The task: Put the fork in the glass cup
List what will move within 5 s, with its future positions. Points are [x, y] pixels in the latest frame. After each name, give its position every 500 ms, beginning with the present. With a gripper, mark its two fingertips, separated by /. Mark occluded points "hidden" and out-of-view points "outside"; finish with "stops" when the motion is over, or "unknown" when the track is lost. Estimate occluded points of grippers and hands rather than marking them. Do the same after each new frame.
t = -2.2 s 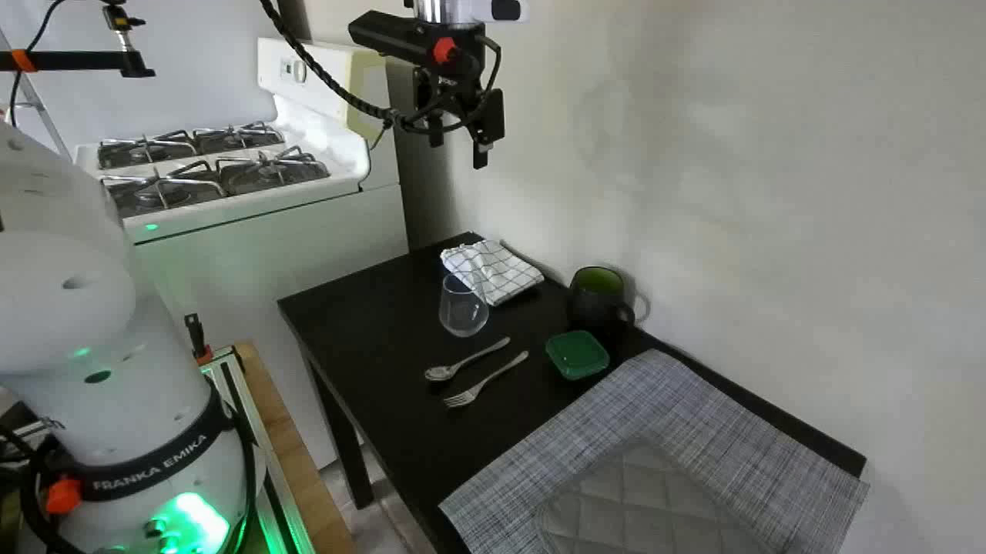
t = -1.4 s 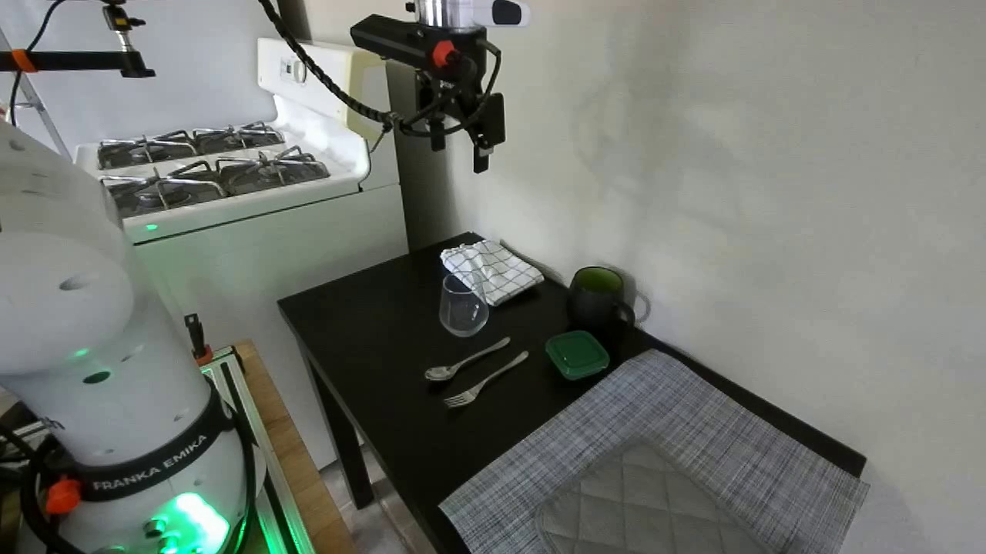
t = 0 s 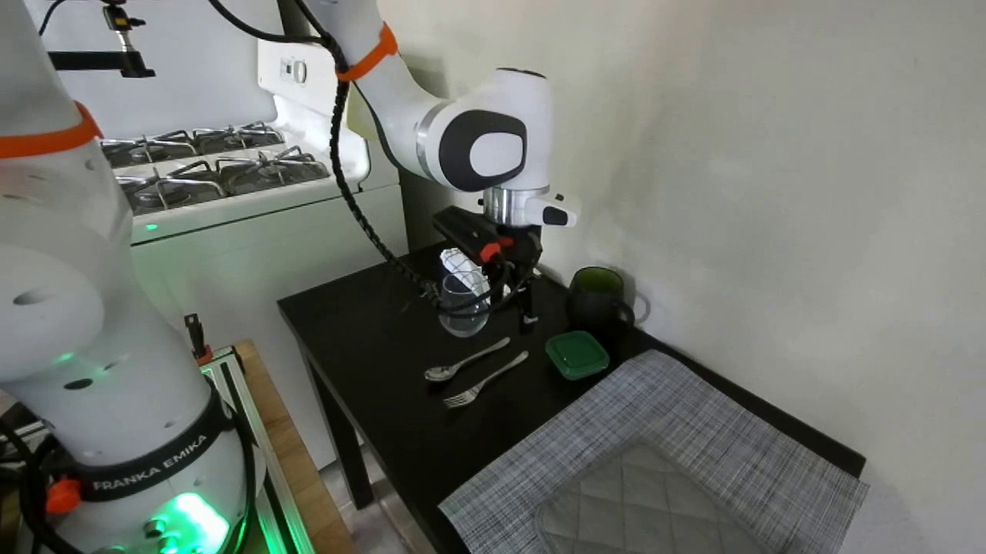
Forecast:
silver fork: [485, 380] [485, 380] [485, 380] [485, 380] [485, 380] [481, 377] [476, 374] [479, 374] [495, 353] [503, 340] [494, 348]
gripper: [526, 332]/[498, 305] [531, 353]/[504, 325] [525, 365]/[498, 337] [526, 371]/[498, 343] [527, 372]/[507, 351] [525, 374]/[507, 355] [517, 362]/[512, 357] [521, 362]/[516, 358] [535, 339]/[530, 335] [545, 311]/[539, 307] [529, 315]/[524, 312]

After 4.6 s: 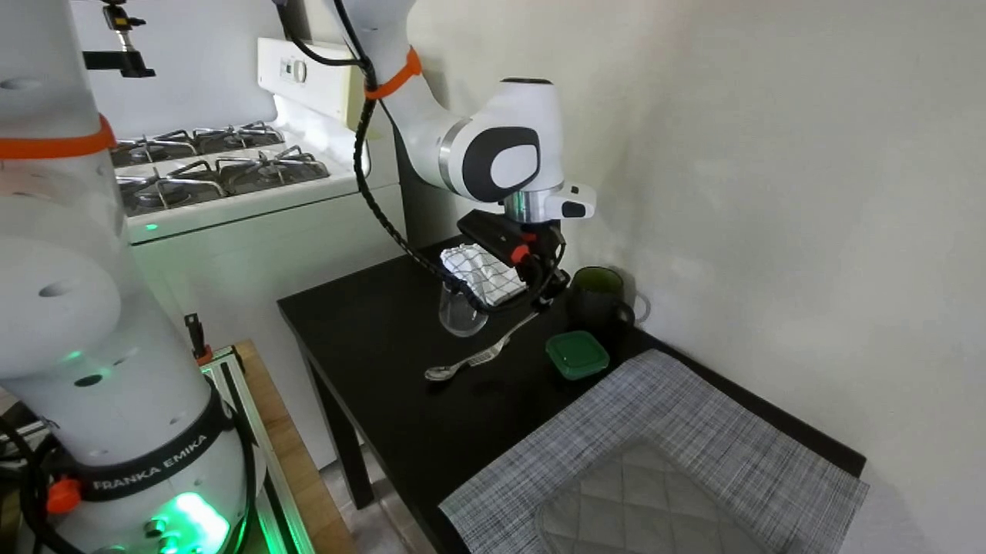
silver fork: [504, 339] [492, 350] [494, 362] [495, 366] [495, 366] [495, 366] [495, 366] [498, 361] [508, 336] [507, 279] [494, 246]
gripper: [543, 311]/[538, 307] [526, 320]/[521, 316] [531, 346]/[526, 342] [530, 355]/[526, 351] [537, 363]/[517, 344] [532, 372]/[503, 348] [518, 365]/[506, 355] [514, 363]/[511, 360] [530, 333]/[527, 330] [526, 272]/[523, 270] [506, 238]/[503, 235]

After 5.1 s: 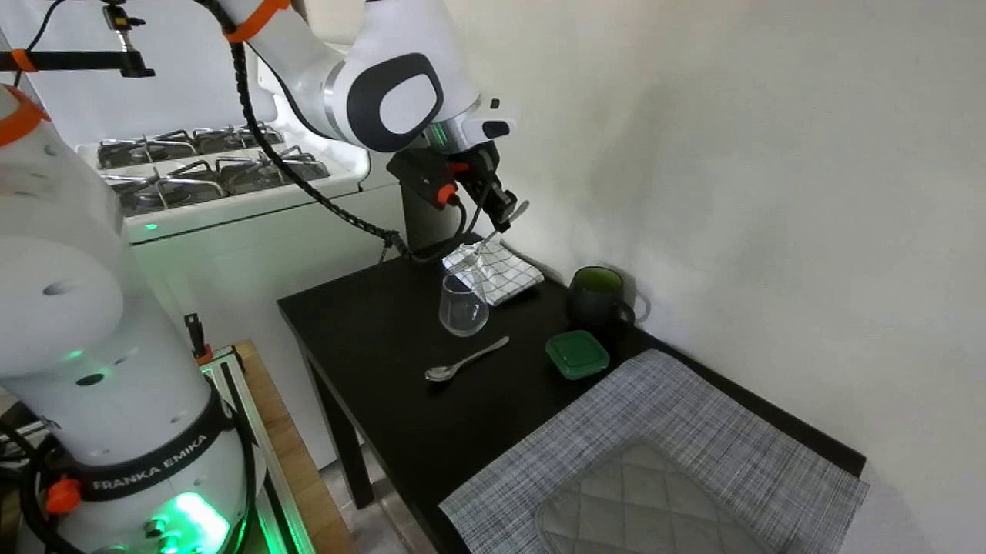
silver fork: [490, 239] [495, 218] [502, 231] [495, 232] [491, 234] [488, 238] [487, 239] [494, 231] [497, 231] [486, 245] [486, 253]
gripper: [504, 230]/[501, 228] [507, 207]/[504, 205] [515, 221]/[512, 219] [505, 223]/[502, 222] [504, 227]/[501, 225] [498, 232]/[495, 230] [499, 229]/[496, 227] [509, 220]/[506, 218] [510, 218]/[507, 216] [496, 236]/[493, 234] [499, 238]/[496, 237]

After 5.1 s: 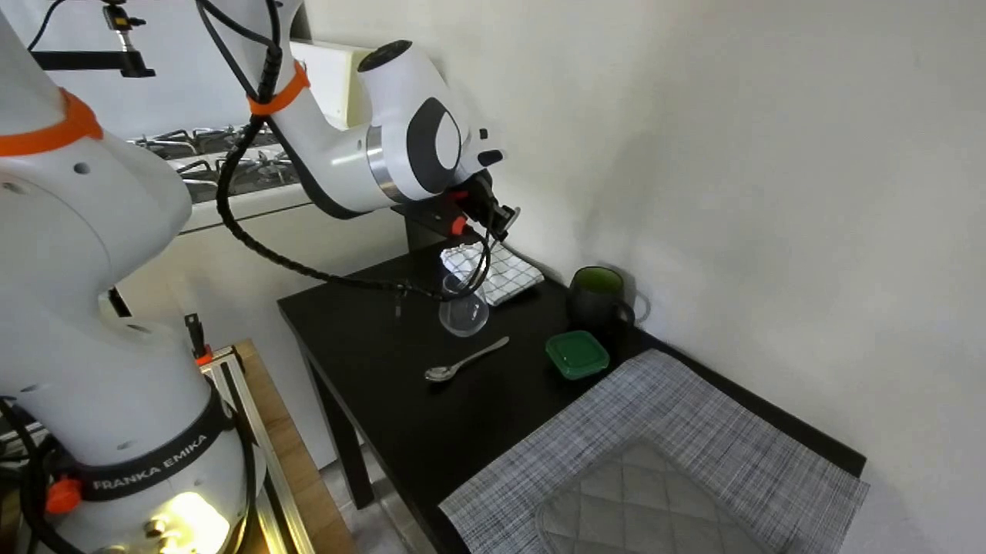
silver fork: [488, 254] [483, 260] [475, 271] [467, 282] [467, 286] [459, 297] stops
gripper: [501, 239]/[498, 237] [496, 244]/[493, 243] [482, 252]/[479, 251] [481, 267]/[478, 266] [482, 271]/[477, 269] [488, 273]/[465, 260] [490, 271]/[458, 255] [494, 268]/[461, 253] [503, 270]/[469, 257] [509, 265]/[475, 252] [514, 222]/[479, 210]

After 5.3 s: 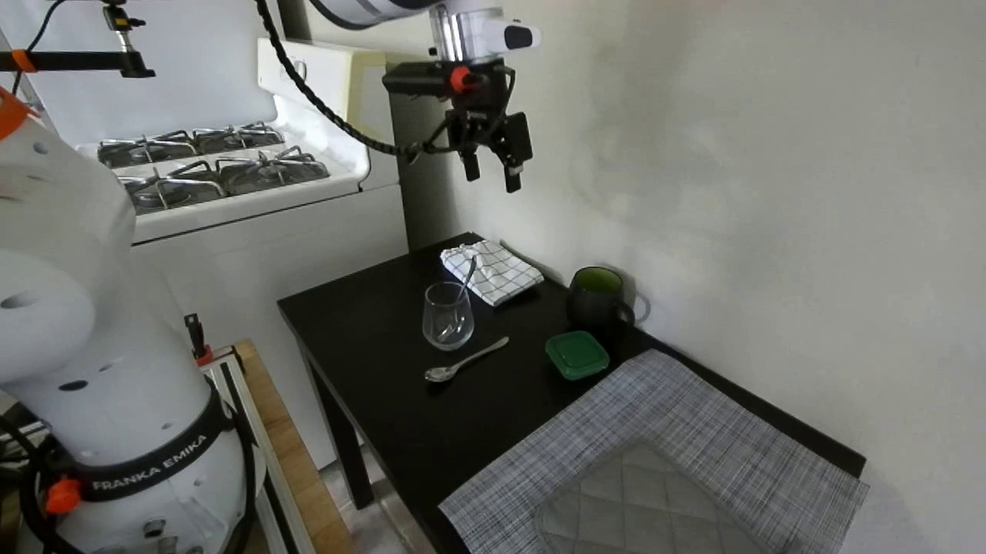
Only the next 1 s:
gripper: [515, 192]/[477, 183] [492, 159]/[451, 152] [485, 161]/[443, 154]

